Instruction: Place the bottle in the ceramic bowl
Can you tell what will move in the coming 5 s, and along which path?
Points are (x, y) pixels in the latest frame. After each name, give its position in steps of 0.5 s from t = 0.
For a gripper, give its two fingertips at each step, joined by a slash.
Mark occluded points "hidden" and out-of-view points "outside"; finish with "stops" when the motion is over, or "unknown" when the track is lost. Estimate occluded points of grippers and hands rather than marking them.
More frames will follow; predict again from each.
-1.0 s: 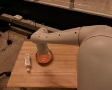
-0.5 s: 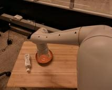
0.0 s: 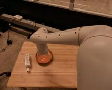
robot's right gripper: (40, 59)/(50, 58) (40, 59)/(50, 58) (40, 59)/(50, 58) (40, 59)/(50, 58) (32, 64)/(43, 60) (24, 66)/(36, 61) (21, 66)/(32, 61) (20, 67)/(30, 62) (21, 66)/(31, 61) (22, 66)/(31, 61) (25, 65)/(29, 63)

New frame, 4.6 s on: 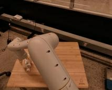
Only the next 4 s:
small white bottle: (28, 63) (27, 61) (27, 60) (26, 59) (32, 58) (39, 56) (41, 56) (42, 55) (44, 56)
robot's right gripper: (22, 66)/(31, 61) (25, 65)/(29, 63) (25, 63)/(26, 63) (26, 58)/(27, 58) (35, 53)/(36, 53) (39, 54)/(40, 54) (38, 56)/(46, 54) (37, 55)/(49, 53) (37, 55)/(49, 53)

